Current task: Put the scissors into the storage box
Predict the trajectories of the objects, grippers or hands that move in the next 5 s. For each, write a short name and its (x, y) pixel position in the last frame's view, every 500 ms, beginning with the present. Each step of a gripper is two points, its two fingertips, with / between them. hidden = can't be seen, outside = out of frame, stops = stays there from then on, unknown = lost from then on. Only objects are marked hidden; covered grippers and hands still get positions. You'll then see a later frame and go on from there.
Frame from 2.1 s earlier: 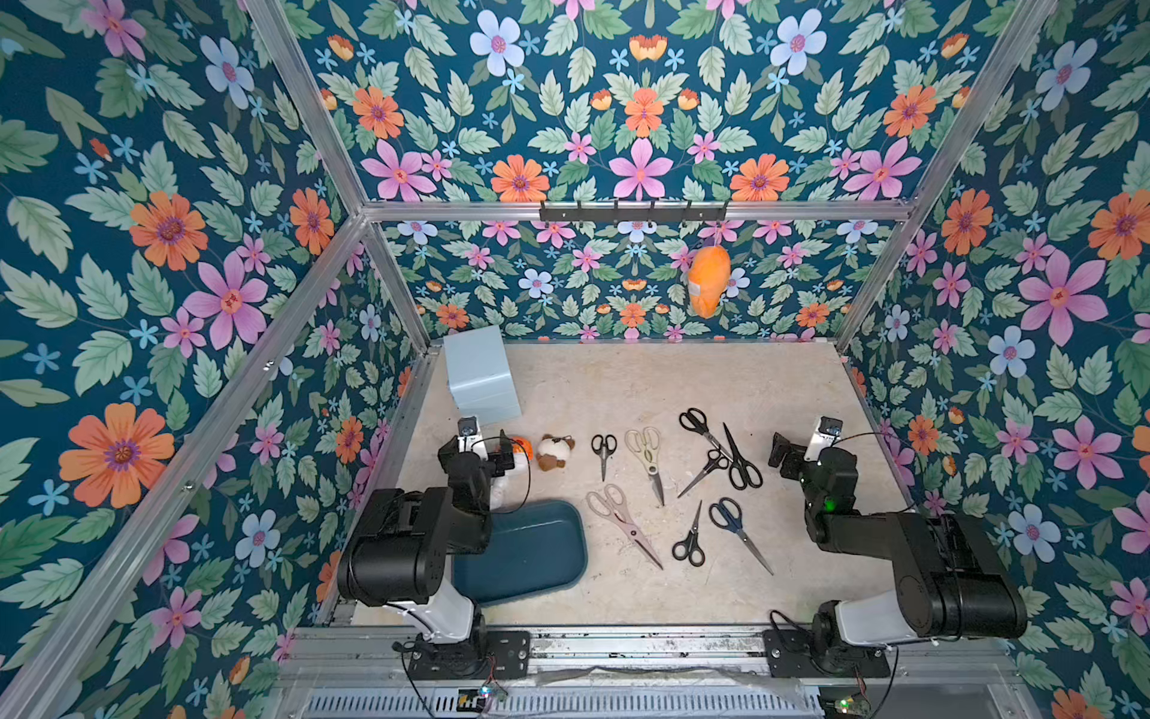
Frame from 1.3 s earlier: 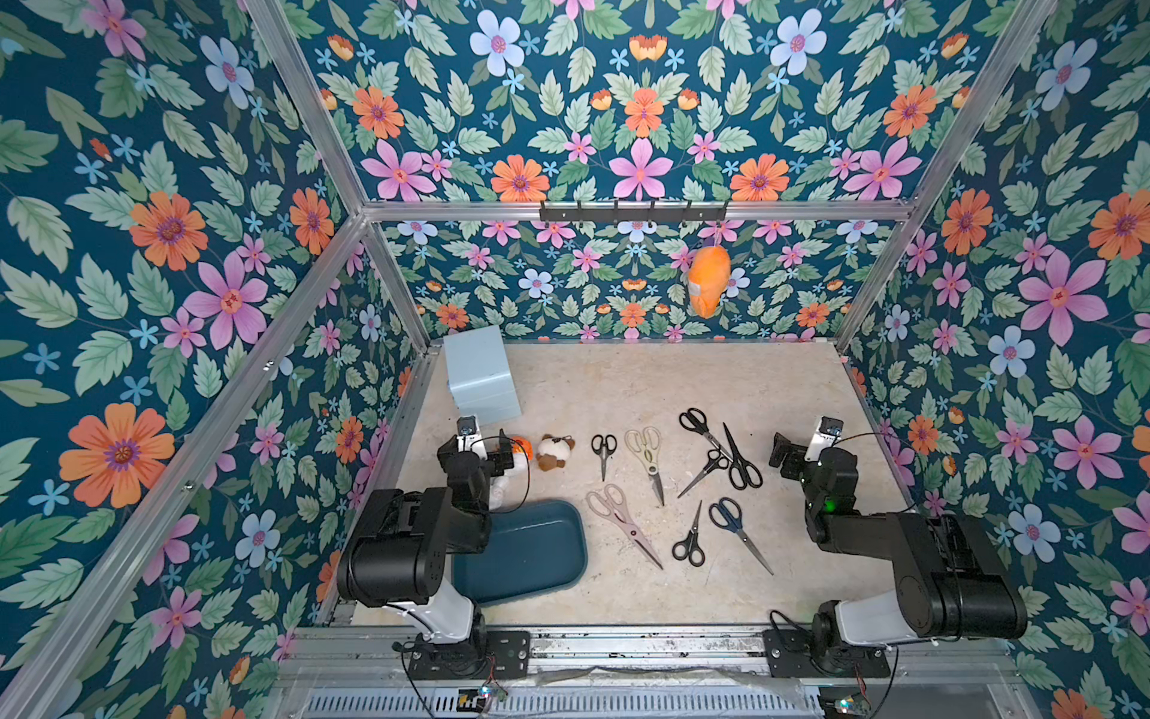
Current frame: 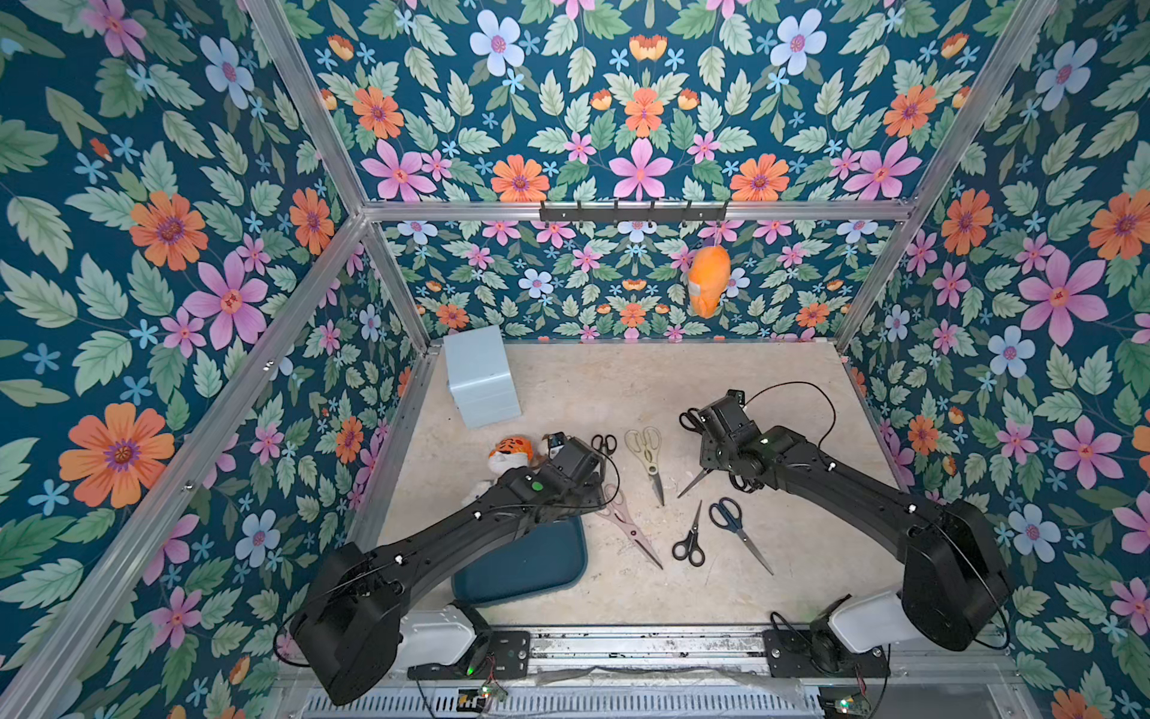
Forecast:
teal storage box: (519, 550) (523, 549) (531, 536) (539, 517) stops
pink scissors: (622, 521) (622, 521) (624, 521) (627, 521) (627, 521) (627, 521) (627, 521) (620, 524) (623, 524) (628, 519) (603, 494)
robot's left gripper: (564, 502)/(597, 493) (568, 513)/(594, 504) (569, 482)/(594, 469) (564, 460)/(592, 443) (532, 416)/(562, 398) (501, 417)/(532, 401) (500, 418)/(531, 402) (490, 420)/(521, 402) (483, 429)/(513, 409) stops
robot's right gripper: (706, 449)/(730, 452) (713, 455)/(738, 458) (712, 460)/(736, 462) (688, 462)/(707, 461) (634, 470)/(645, 469) (625, 488)/(634, 486) (626, 490)/(635, 488) (628, 493)/(631, 493) (630, 492)/(630, 492) (643, 482)/(643, 482) (620, 456)/(620, 456)

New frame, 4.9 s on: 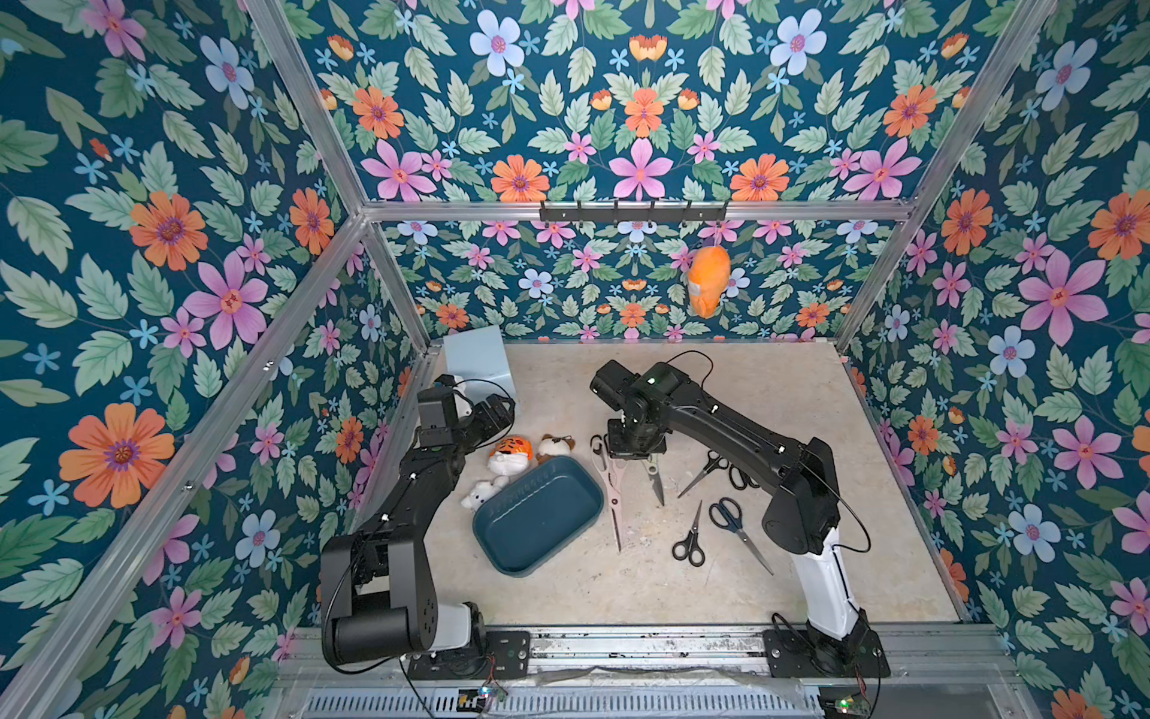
pink scissors: (613, 494) (539, 491) (536, 505) (532, 509) (538, 512) stops
robot's left gripper: (485, 421)/(512, 402) (463, 423)/(488, 400) (454, 422)/(479, 398) (452, 423)/(476, 398) (451, 423)/(476, 398) (452, 423)/(476, 399) (461, 431)/(483, 406) (487, 425)/(511, 404) (495, 432)/(519, 412) stops
robot's right gripper: (628, 457)/(628, 457) (572, 466)/(572, 467) (569, 487)/(569, 487) (569, 497)/(570, 497) (570, 494)/(573, 497) (559, 471)/(566, 477) (589, 435)/(596, 440) (617, 418)/(625, 421) (624, 435)/(632, 436) (609, 429)/(616, 430) (609, 433)/(616, 434)

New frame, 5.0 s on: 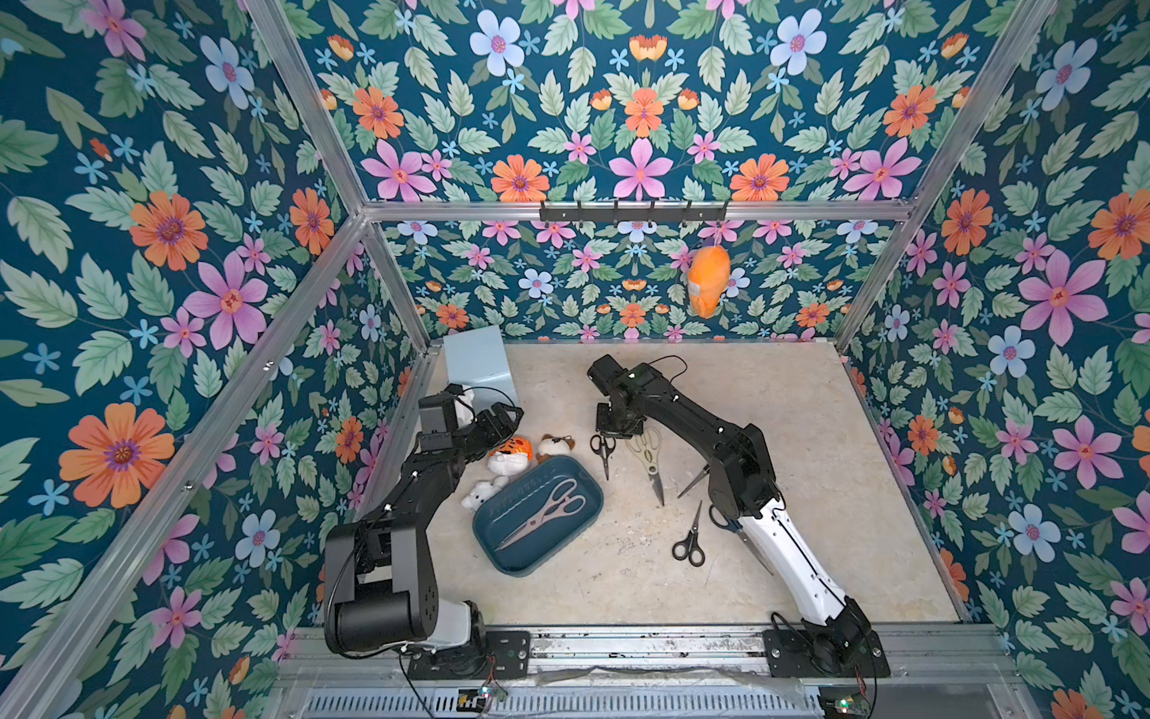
small black scissors: (604, 453) (606, 453) (606, 451) (603, 450) (608, 442) (607, 439) (571, 458) (557, 480) (558, 496) (556, 504) (555, 510)
robot's right gripper: (609, 434)/(616, 434) (614, 439)/(621, 439) (618, 444)/(622, 444) (620, 444)/(620, 444) (628, 427)/(628, 427) (632, 417)/(633, 417) (589, 449)/(590, 449) (569, 481)/(569, 481) (572, 492)/(572, 492) (561, 476)/(572, 479) (595, 434)/(607, 436)

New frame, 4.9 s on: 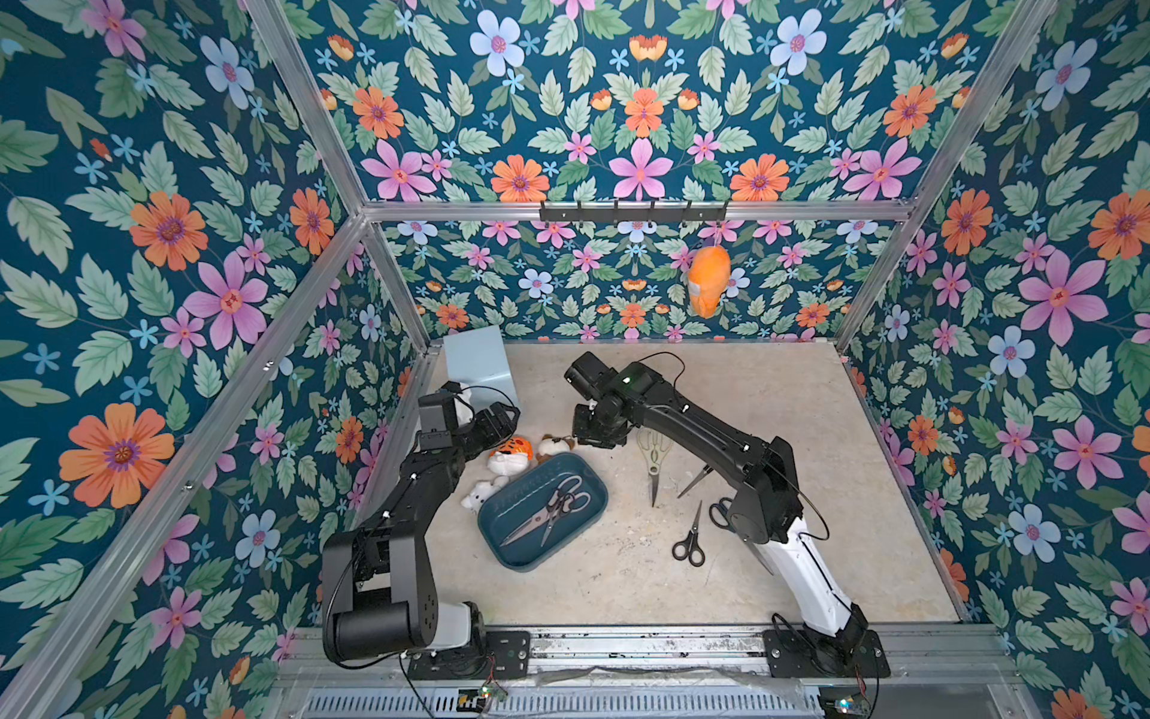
cream-handled scissors: (654, 462) (654, 462) (654, 462) (654, 462) (654, 462) (652, 460) (654, 444) (640, 433) (569, 468) (544, 493) (544, 505)
robot's left gripper: (492, 430)/(518, 411) (523, 422)/(553, 410) (530, 428)/(561, 417) (528, 427)/(560, 417) (526, 427)/(559, 416) (524, 427)/(558, 416) (519, 430)/(554, 418) (506, 424)/(543, 414) (483, 417)/(520, 404) (469, 415)/(505, 397) (470, 414)/(505, 397)
robot's right gripper: (581, 440)/(592, 442) (648, 428)/(659, 428) (678, 431)/(688, 432) (670, 433)/(679, 434) (673, 441)/(679, 442) (675, 443)/(676, 443) (677, 423)/(677, 423) (663, 409)/(663, 409) (594, 444)/(594, 444) (581, 483)/(581, 483) (581, 495)/(581, 496)

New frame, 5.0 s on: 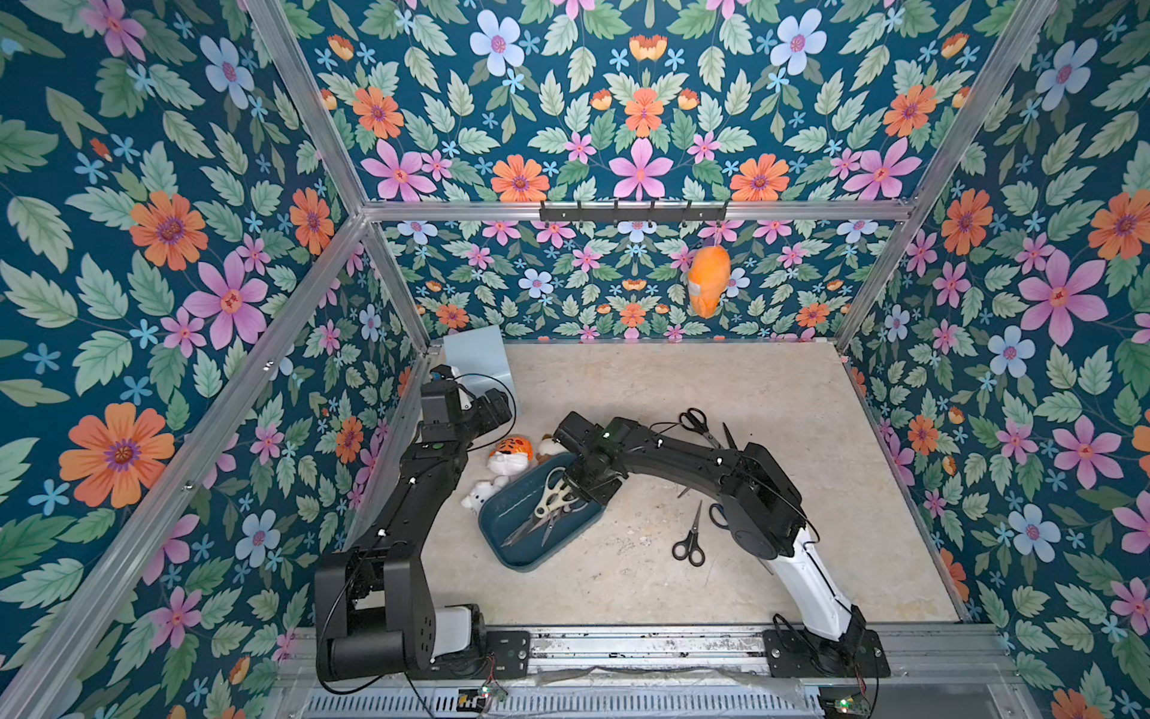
teal storage box: (543, 510) (543, 510) (543, 510) (543, 510) (543, 510) (571, 491) (585, 476) stops
pink scissors: (548, 510) (548, 510) (548, 510) (548, 510) (548, 510) (575, 491) (589, 477) stops
small black scissors: (555, 510) (552, 515) (552, 516) (552, 516) (552, 516) (570, 503) (583, 491) stops
cream-handled scissors: (544, 505) (546, 505) (546, 505) (546, 505) (546, 505) (573, 487) (587, 474) stops
robot's left gripper: (470, 414)/(505, 397) (470, 415)/(505, 397) (483, 418)/(516, 402) (500, 427)/(531, 411) (500, 429)/(531, 412) (499, 428)/(530, 411) (499, 429)/(530, 412) (516, 416)/(546, 401) (529, 427)/(561, 414) stops
robot's right gripper: (581, 495)/(581, 496) (566, 471)/(573, 477) (588, 443)/(598, 447) (604, 475)/(621, 474) (596, 487)/(607, 485) (626, 466)/(630, 464) (636, 441)/(644, 435) (657, 418)/(669, 415) (680, 418)/(690, 416) (675, 415)/(683, 413) (679, 424)/(687, 423)

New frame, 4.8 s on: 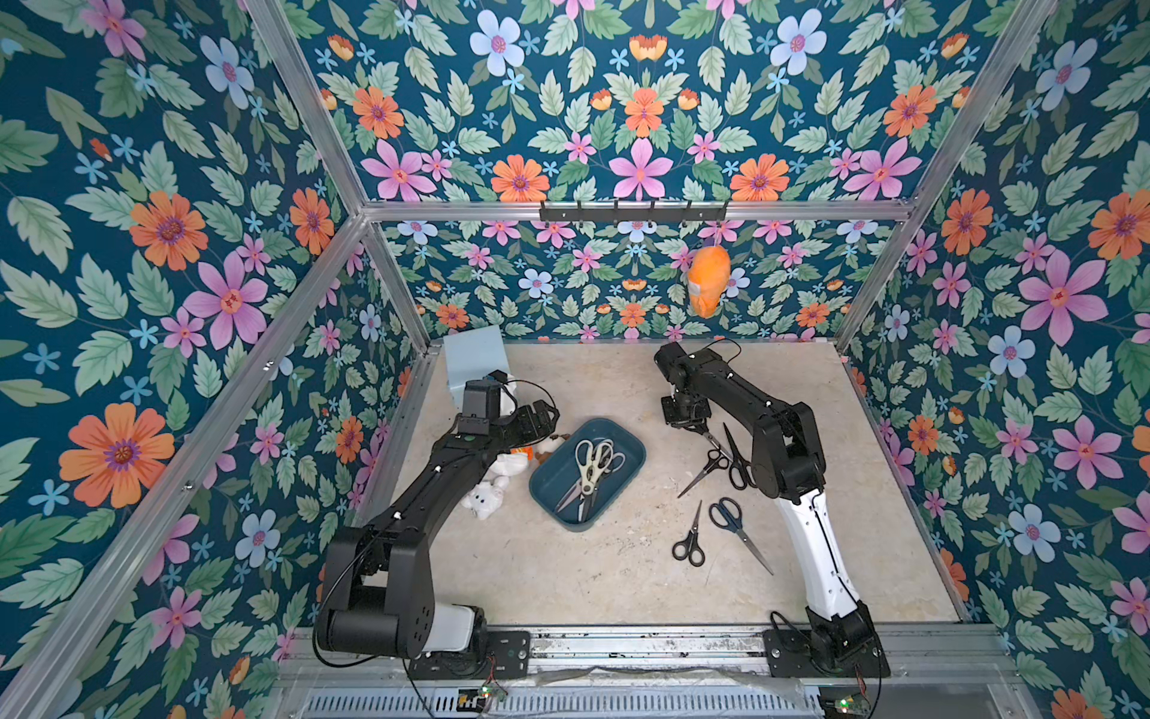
black-handled scissors with silver blades: (703, 430) (703, 430) (703, 431) (700, 413) (674, 406) (606, 449) (584, 473) stops
robot's left gripper: (526, 427)/(558, 414) (525, 426)/(557, 413) (522, 425)/(555, 412) (520, 423)/(553, 411) (520, 424)/(554, 413) (509, 414)/(545, 403) (501, 412)/(537, 400) (499, 413)/(535, 400) (502, 415)/(537, 402) (522, 417)/(555, 406) (539, 421)/(572, 412)
robot's right gripper: (680, 425)/(687, 424) (679, 423)/(685, 421) (680, 427)/(681, 427) (675, 399)/(676, 399) (665, 367)/(666, 368) (602, 415)/(603, 416) (592, 433)/(592, 434) (590, 432)/(595, 442) (600, 401)/(611, 411) (721, 433)/(734, 441) (752, 466)/(767, 473)

